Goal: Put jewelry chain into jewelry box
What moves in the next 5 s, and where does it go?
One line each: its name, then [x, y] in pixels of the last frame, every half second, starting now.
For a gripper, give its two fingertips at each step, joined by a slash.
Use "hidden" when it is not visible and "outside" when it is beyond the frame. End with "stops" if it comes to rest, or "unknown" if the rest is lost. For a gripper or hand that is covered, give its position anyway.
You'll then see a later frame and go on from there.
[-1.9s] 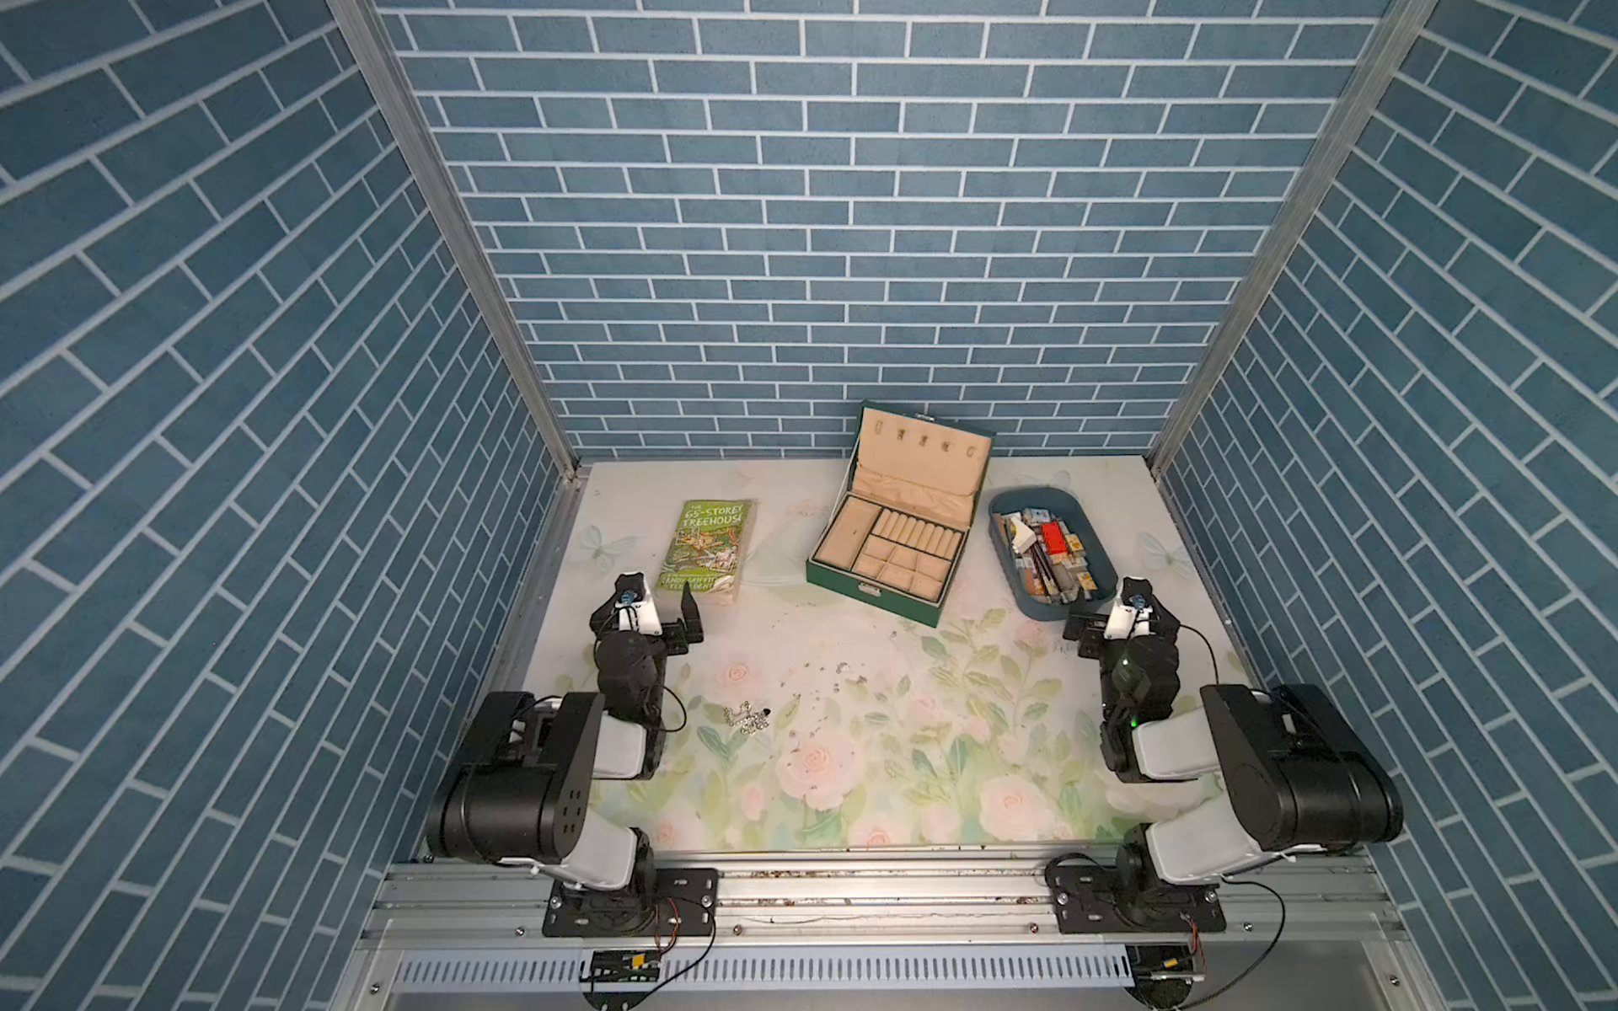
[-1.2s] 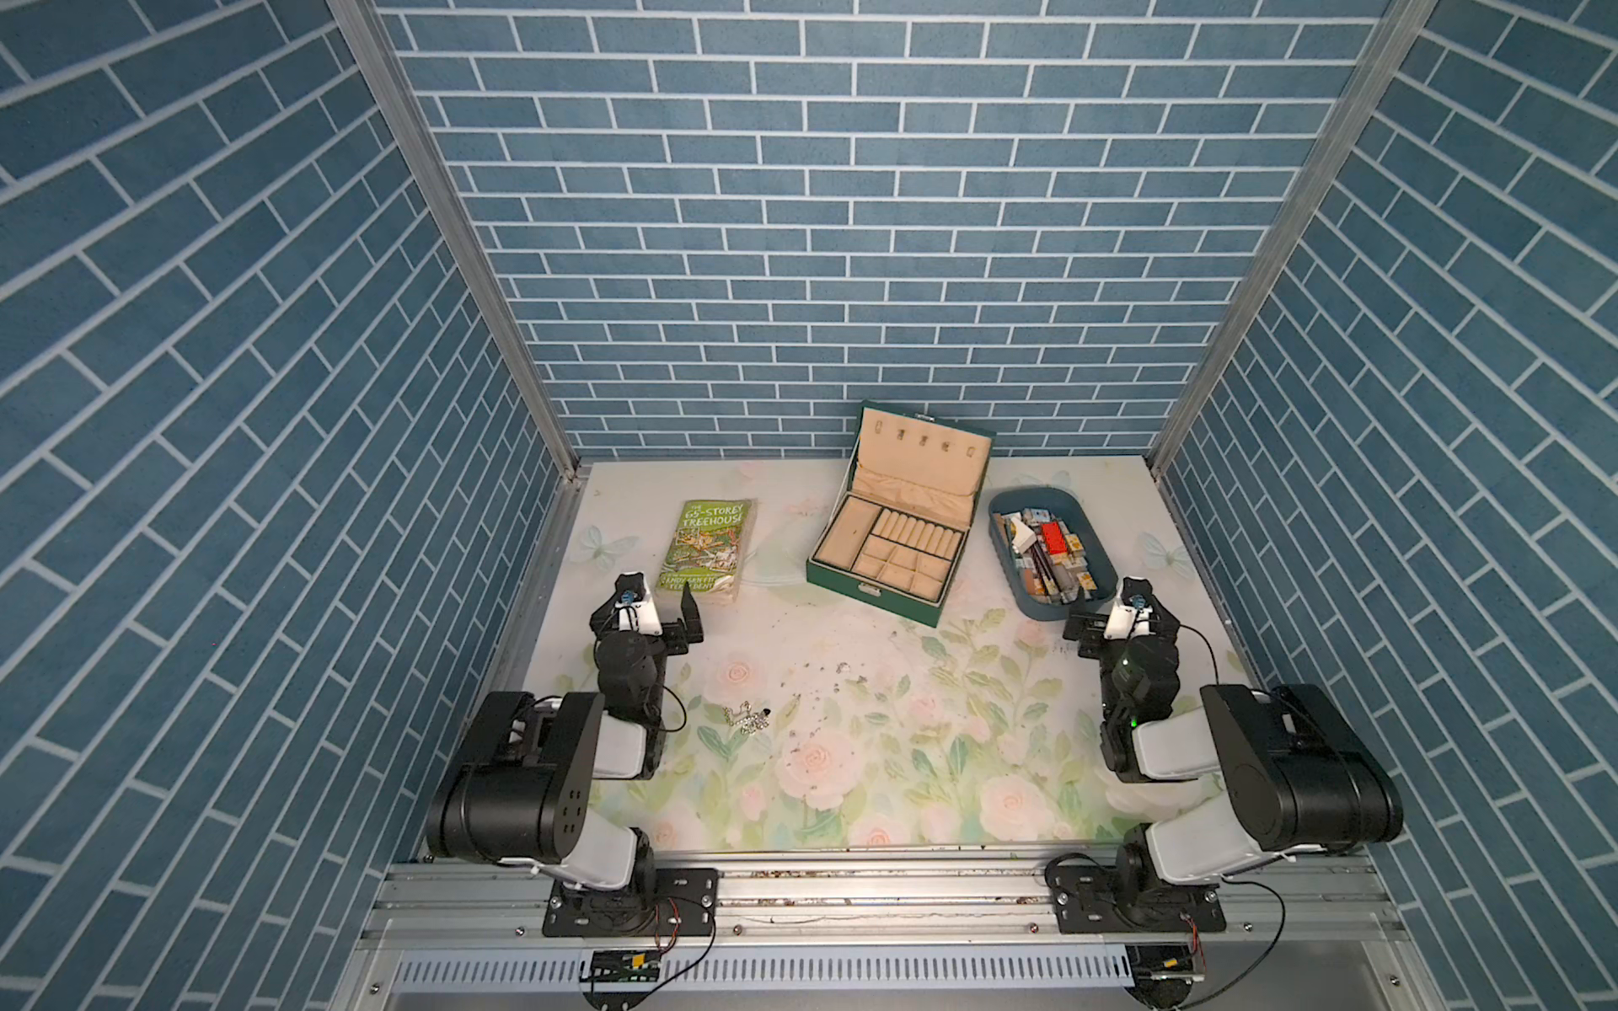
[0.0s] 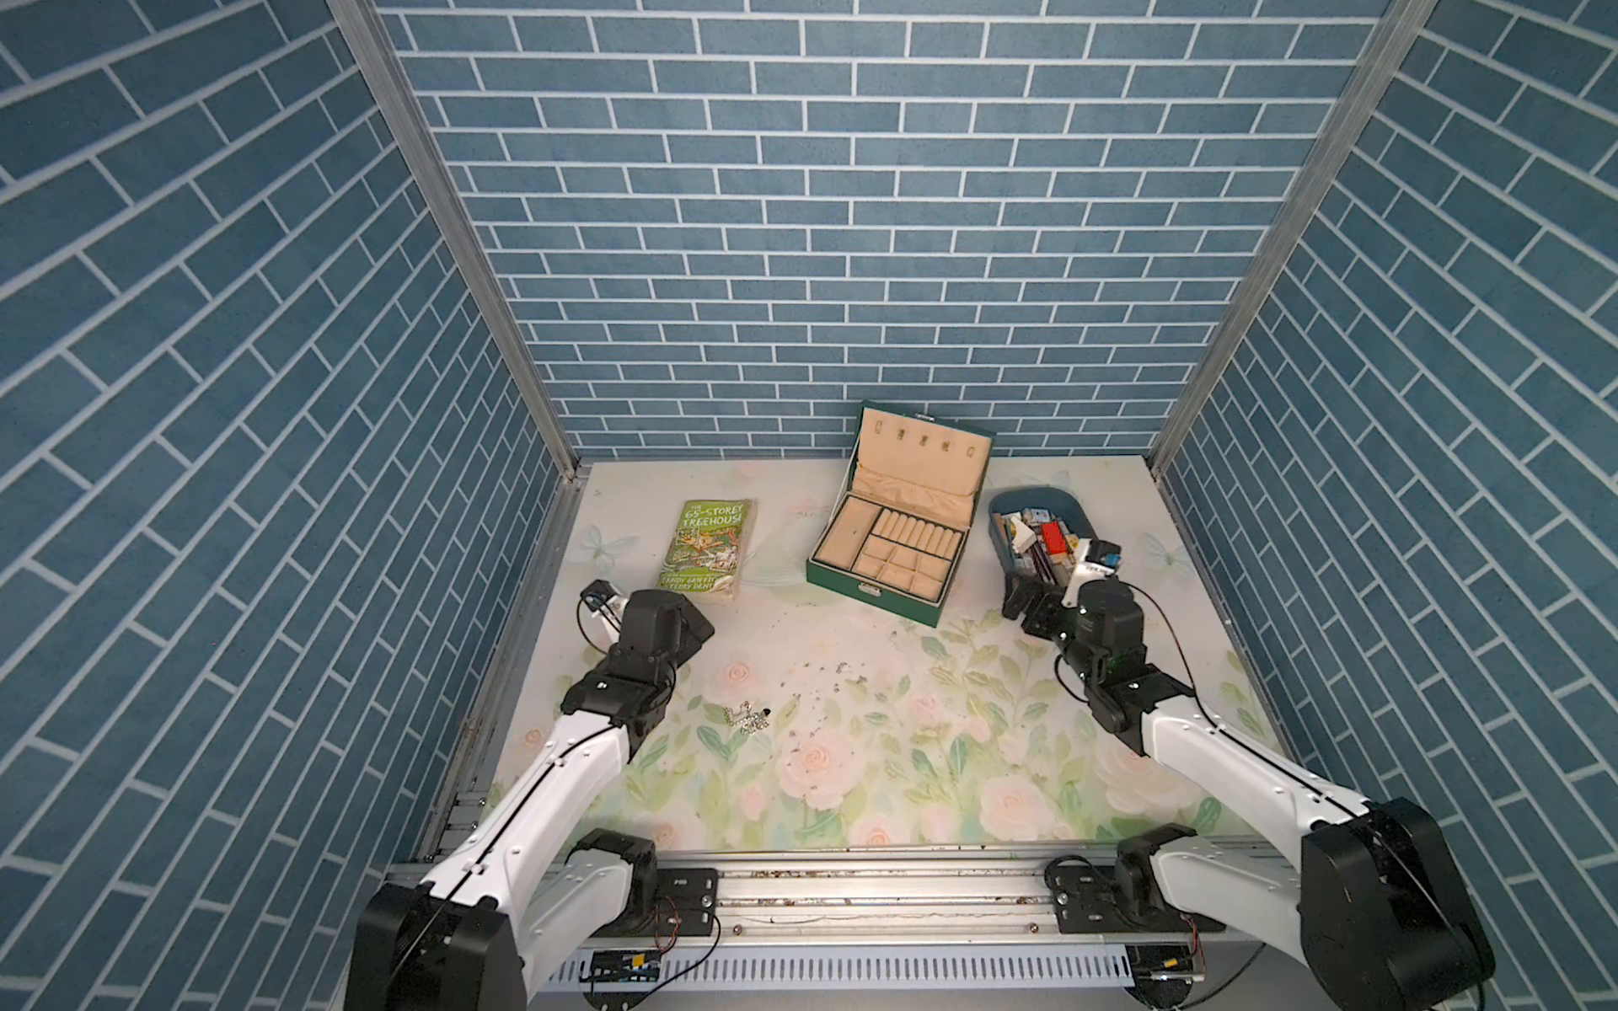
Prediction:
silver jewelry chain: [751, 718] [751, 718] [751, 718] [751, 718] hidden hidden [756, 723] [759, 711] [773, 695] hidden [862, 700]
robot's left gripper: [636, 651]/[688, 608] [671, 706]/[720, 672] [698, 701]/[728, 687] [712, 719]/[739, 708] [713, 725]/[738, 715] [723, 722]/[739, 715] [731, 714]/[733, 714] [768, 655]/[770, 655] [782, 644]/[784, 644] [821, 598]/[823, 599] [855, 628]/[857, 628]
robot's right gripper: [1010, 573]/[1064, 591] [925, 656]/[980, 643] [907, 660]/[962, 639] [912, 656]/[968, 636] [914, 656]/[970, 636] [915, 654]/[972, 634] [920, 649]/[978, 630] [925, 644]/[984, 625] stops

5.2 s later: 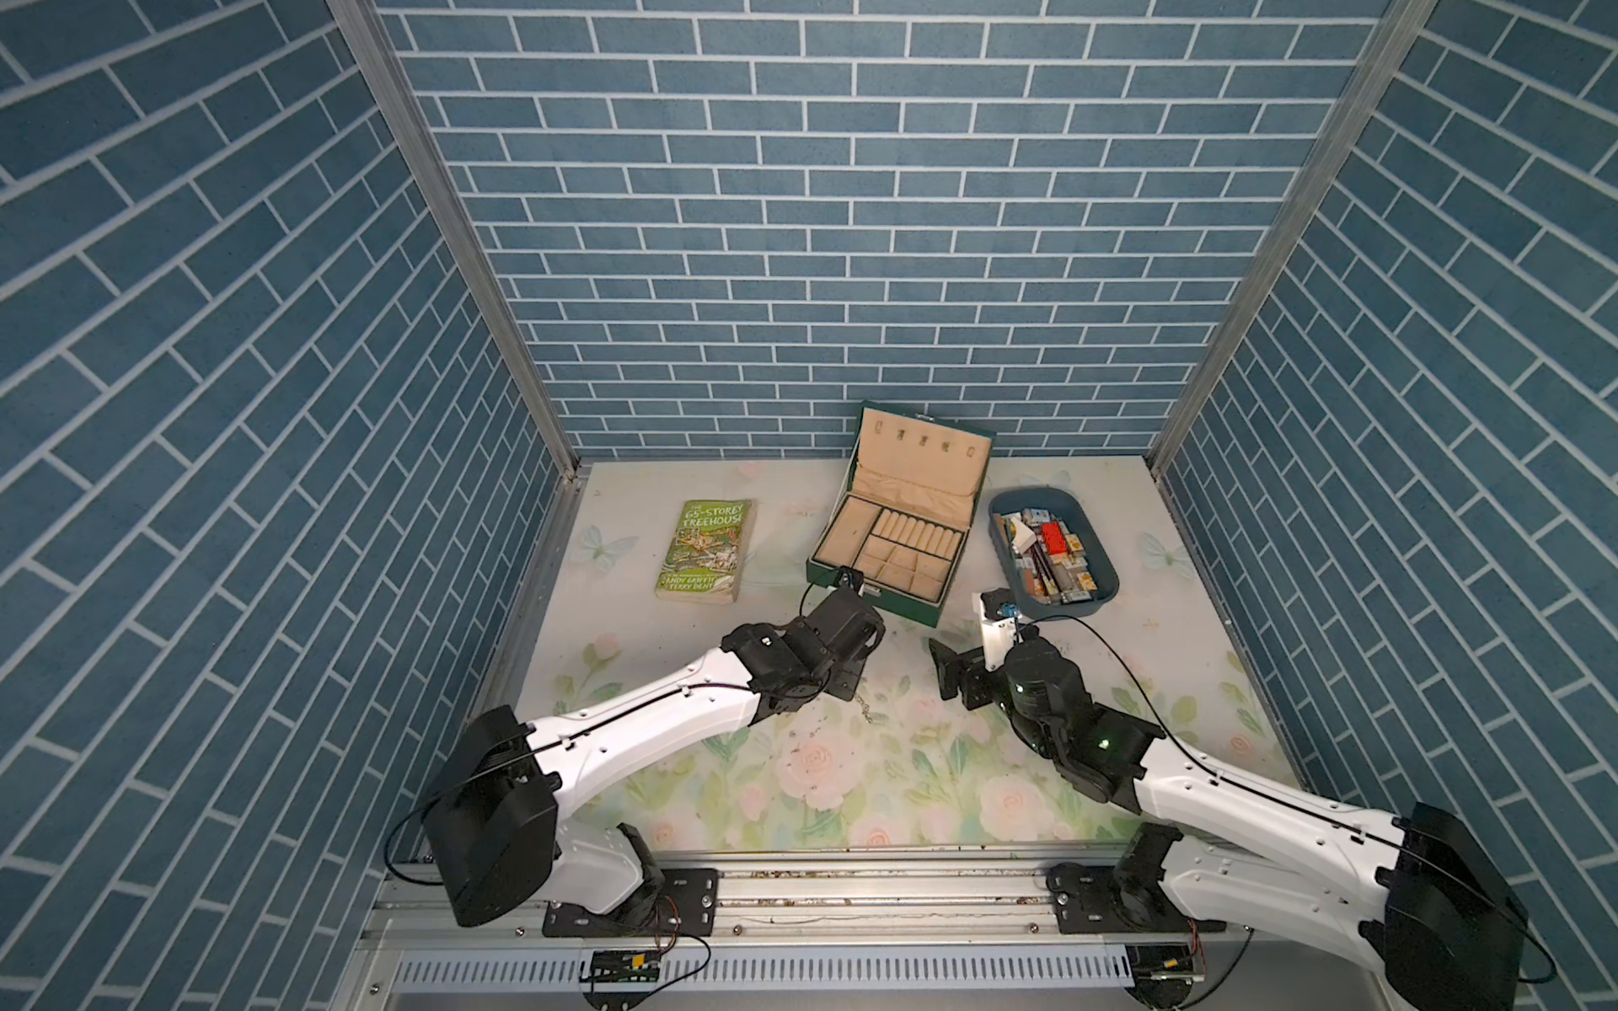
silver jewelry chain: [862, 700] [849, 698] [837, 696] stops
robot's left gripper: [836, 650]/[838, 650] [793, 662]/[795, 663] [753, 694]/[755, 694] [721, 690]/[777, 688] [714, 720]/[744, 691] [750, 730]/[766, 704] [771, 722]/[785, 697] [772, 715]/[784, 695] [772, 714]/[783, 697] [776, 708]/[781, 700] [764, 699]/[766, 697]
robot's right gripper: [931, 643]/[989, 624] [925, 655]/[982, 634] [923, 660]/[978, 638] [922, 660]/[978, 638] [914, 663]/[969, 641] [903, 660]/[956, 635] [902, 658]/[956, 634] [903, 656]/[957, 632] [908, 647]/[962, 623] stops

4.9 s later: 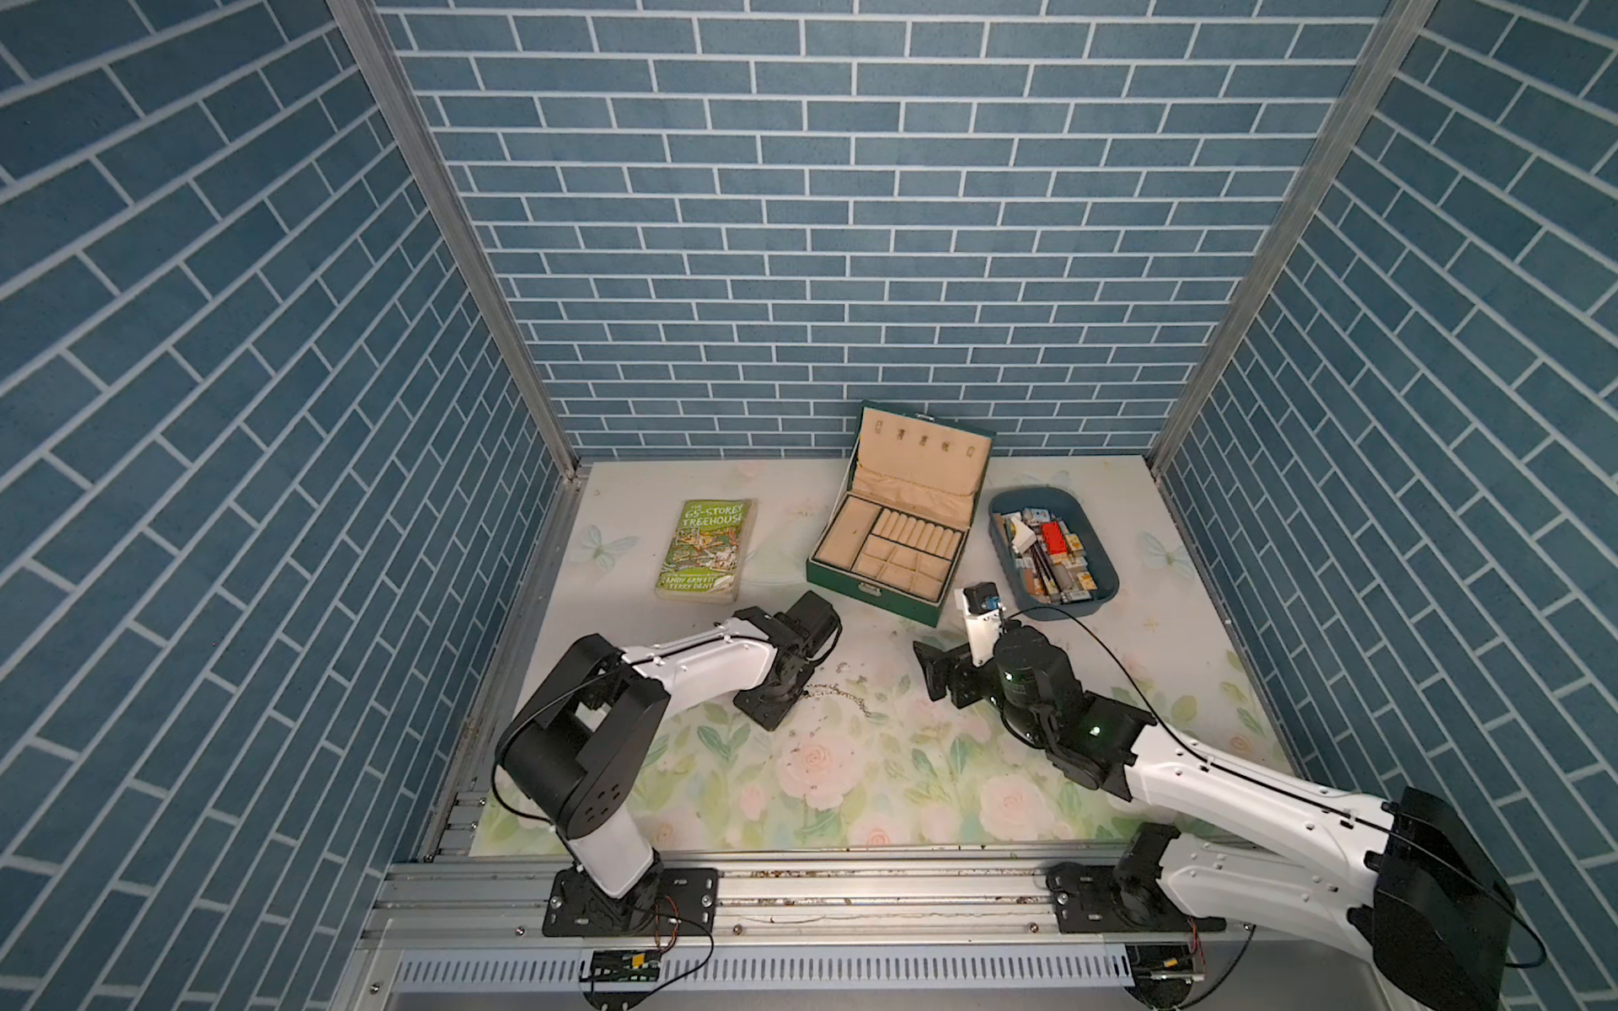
silver jewelry chain: [829, 693] hidden hidden hidden hidden hidden [774, 670] [777, 671] [769, 666] [766, 655] [769, 653]
green jewelry box: [900, 513] [900, 513] [900, 513] [900, 513] [900, 513] [900, 513] [900, 513] [900, 513] [902, 521] [906, 549] [908, 583]
robot's left gripper: [773, 704]/[775, 702] [746, 616]/[749, 615] [732, 574]/[735, 574] [763, 589]/[766, 590] [805, 609]/[807, 610] [782, 609]/[785, 610] [762, 609]/[764, 610] [758, 612]/[761, 613] [752, 610]/[755, 611] [736, 601]/[739, 602] [735, 598]/[738, 599]
robot's right gripper: [915, 646]/[971, 623] [919, 644]/[975, 622] [921, 634]/[978, 615] [919, 621]/[979, 603] [923, 615]/[982, 599] [874, 577]/[926, 563] [850, 555]/[893, 557] [836, 535]/[878, 537] [843, 553]/[877, 553] [858, 594]/[892, 592] [847, 647]/[882, 640]

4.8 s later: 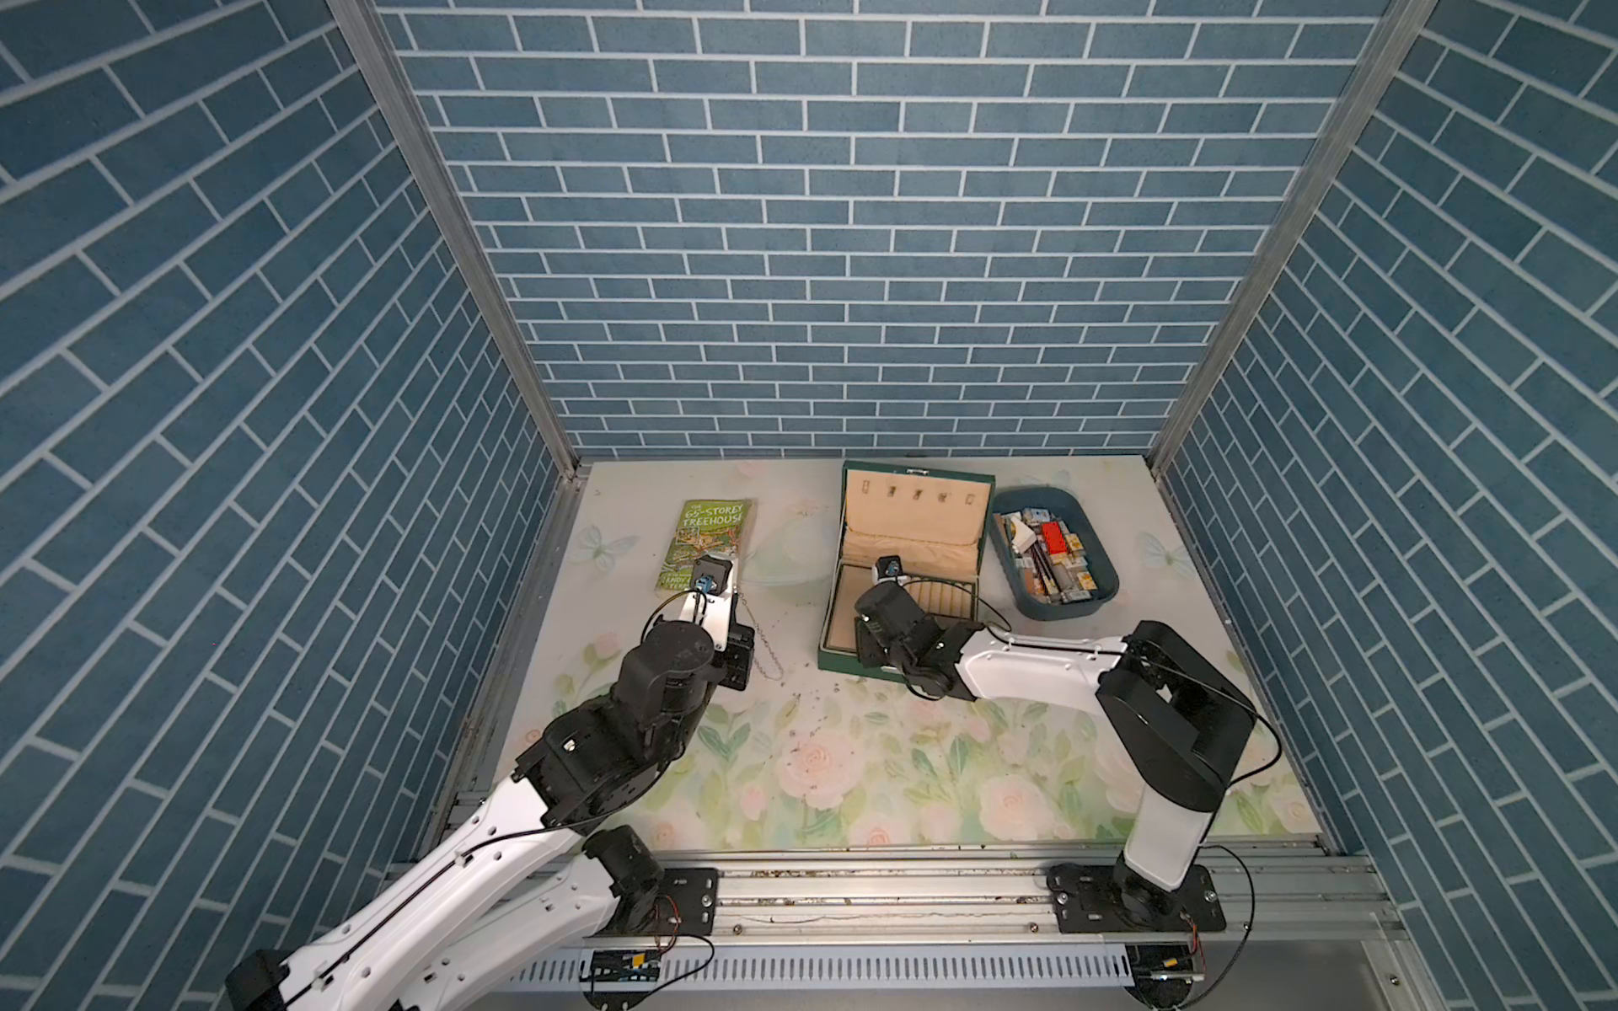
silver jewelry chain: [766, 652] [774, 654] [782, 655] [791, 657] [804, 657] stops
green jewelry box: [908, 574] [909, 598] [911, 615] stops
robot's left gripper: [734, 598]/[737, 599] [737, 598]/[740, 599] [747, 597]/[750, 598] [762, 595]/[765, 596] [782, 593]/[785, 595] [787, 608]/[790, 609] stops
robot's right gripper: [857, 630]/[891, 626] [847, 664]/[882, 655] [855, 674]/[904, 661] [928, 557]/[976, 559] [942, 550]/[965, 569] [934, 532]/[946, 558] [919, 525]/[927, 552] [920, 523]/[926, 550] [921, 511]/[925, 536] stops

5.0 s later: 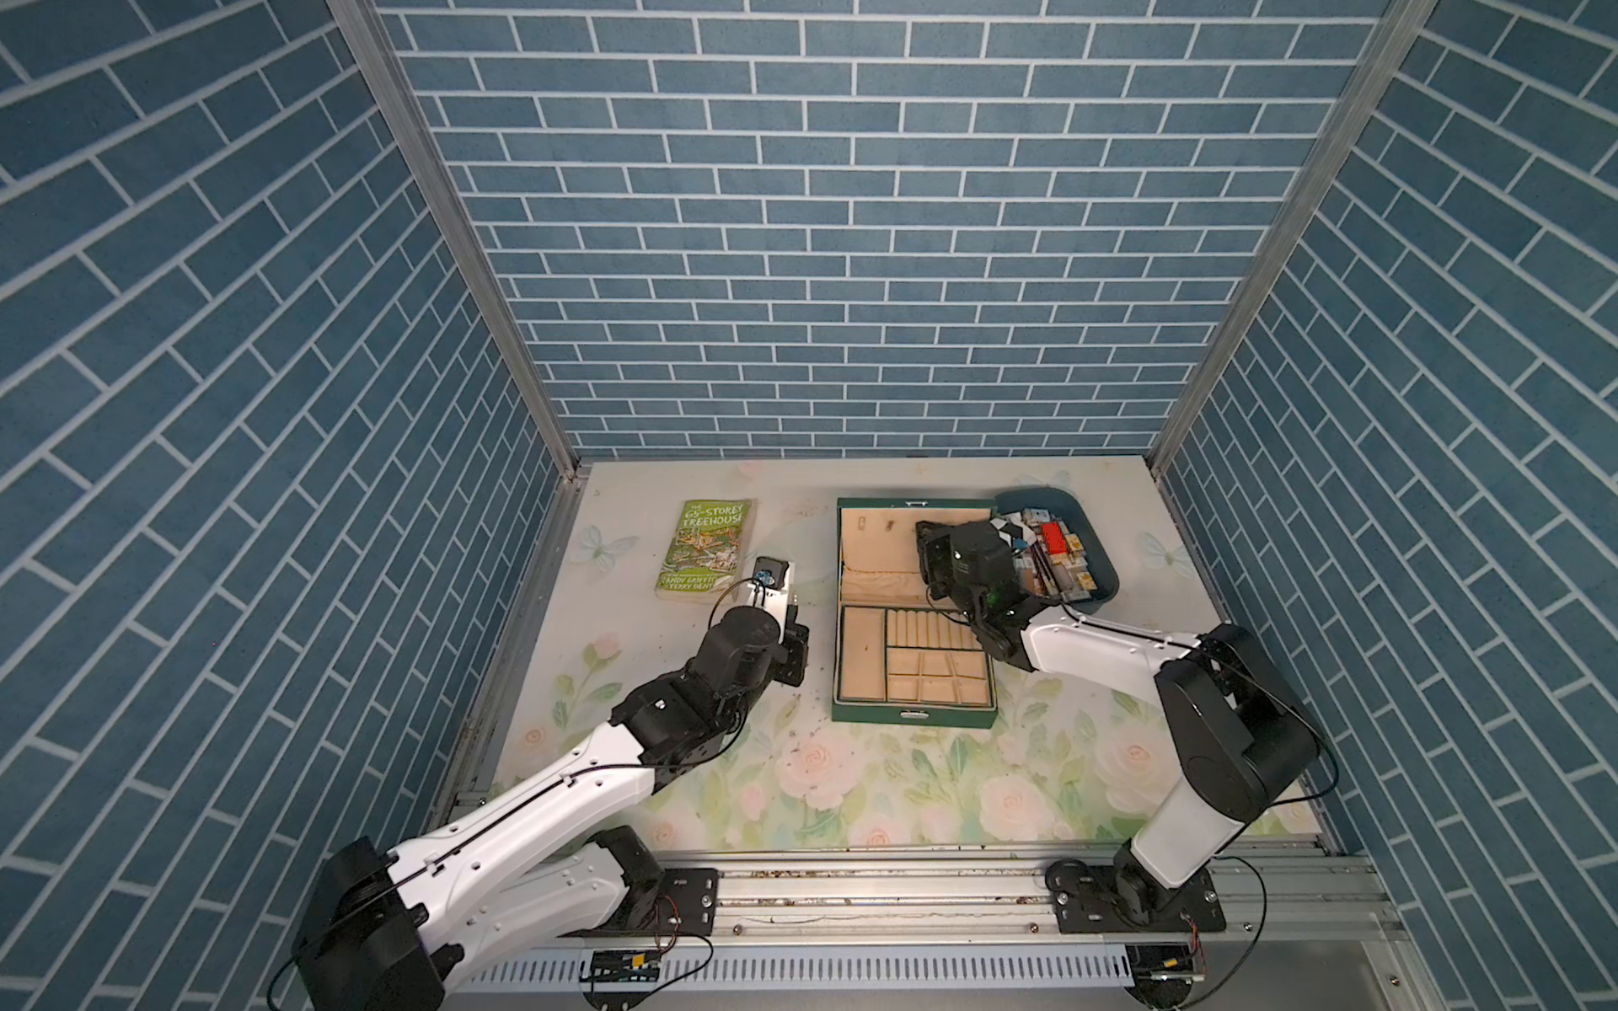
silver jewelry chain: [812, 662] [812, 662] [812, 662] [812, 662] [812, 662] [813, 662] [809, 658] [805, 655] [806, 634] [815, 609] [823, 612]
robot's left gripper: [794, 610]/[796, 611] [794, 609]/[797, 610] [794, 609]/[797, 610] [794, 609]/[797, 610] [794, 610]/[797, 610] [794, 610]/[797, 610] [794, 609]/[797, 610] [788, 605]/[791, 606] [793, 570]/[796, 571] [811, 562]/[814, 564] [827, 577]/[830, 580]
robot's right gripper: [921, 523]/[923, 536] [917, 525]/[919, 537] [914, 530]/[916, 540] [913, 533]/[915, 541] [913, 534]/[914, 541] [913, 532]/[918, 553] [917, 521]/[924, 545] [938, 520]/[967, 533] [914, 655]/[942, 634] [866, 699]/[889, 659] [859, 710]/[874, 662]

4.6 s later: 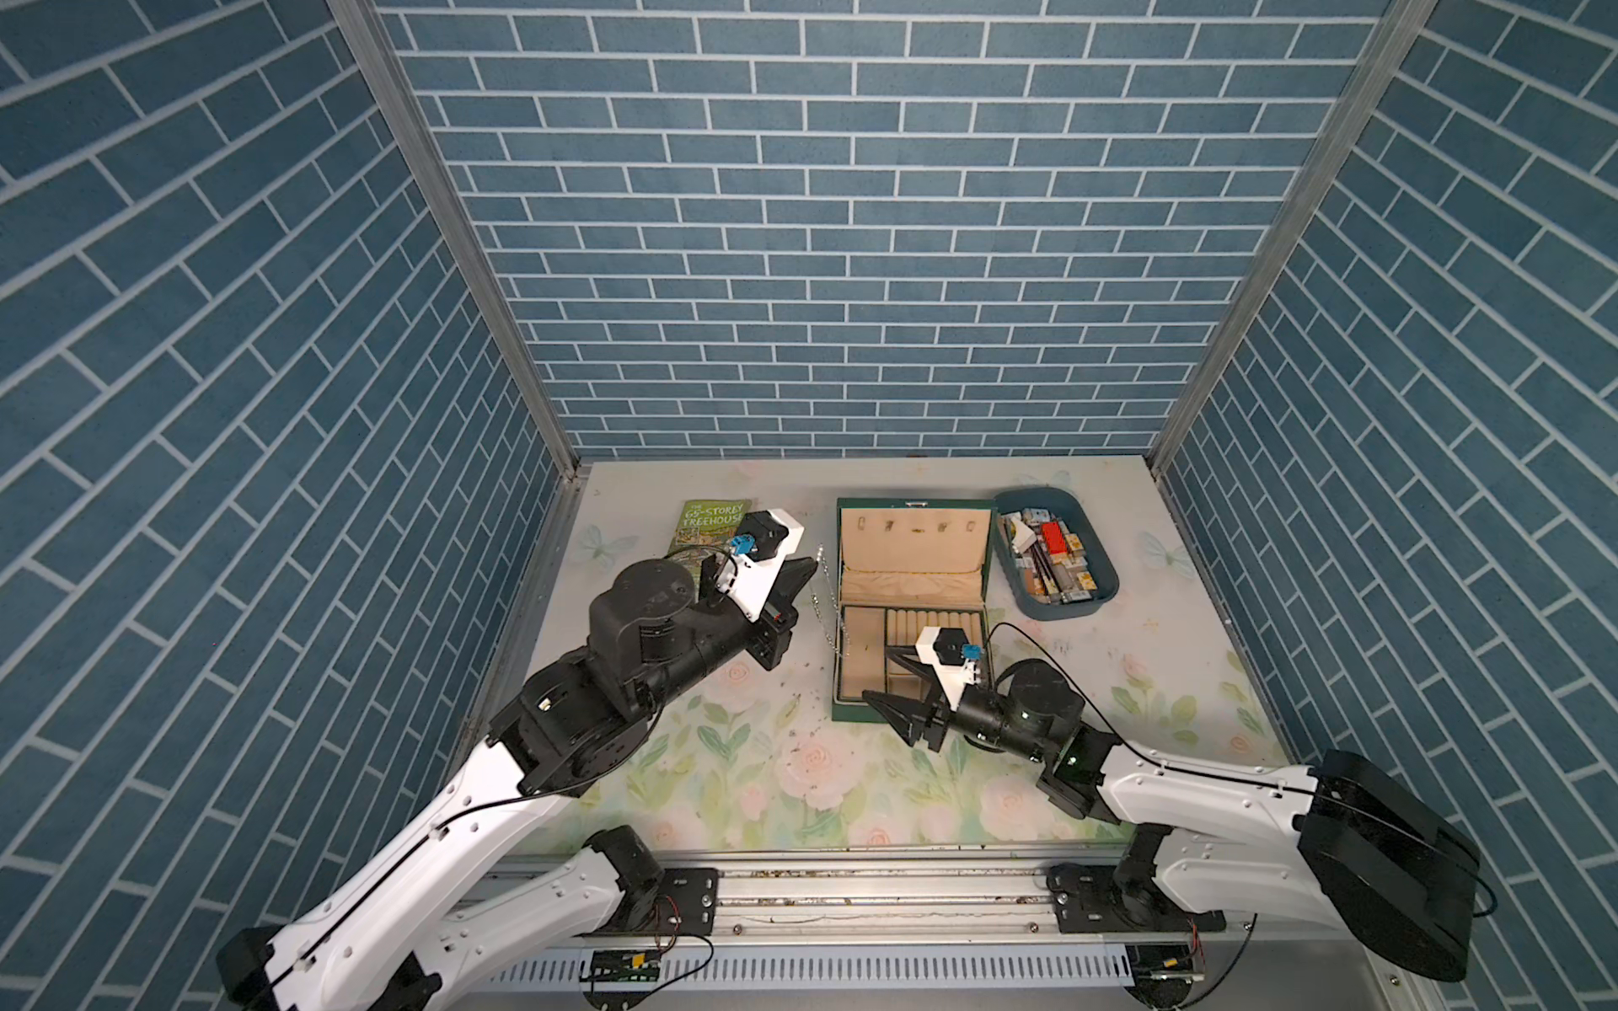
silver jewelry chain: [817, 604] [824, 614] [832, 624] [837, 629] [839, 629] [839, 629] [839, 629] [839, 629] [837, 619] [848, 608] [862, 596]
robot's left gripper: [814, 564]/[816, 567] [830, 579]/[832, 582] [837, 586]/[839, 590] [837, 588]/[839, 592] [837, 588]/[839, 592] [837, 586]/[839, 590] [838, 586]/[840, 590] [838, 586]/[840, 590] [826, 580]/[828, 584] [828, 569]/[831, 571] [850, 550]/[852, 553]
robot's right gripper: [864, 695]/[885, 653] [858, 713]/[871, 664] [855, 719]/[866, 666] [840, 715]/[848, 662] [838, 696]/[838, 693] [839, 705]/[845, 665] [836, 706]/[841, 669] [836, 691]/[836, 688] [853, 670]/[853, 667] [883, 636]/[884, 634] [884, 652]/[885, 650]

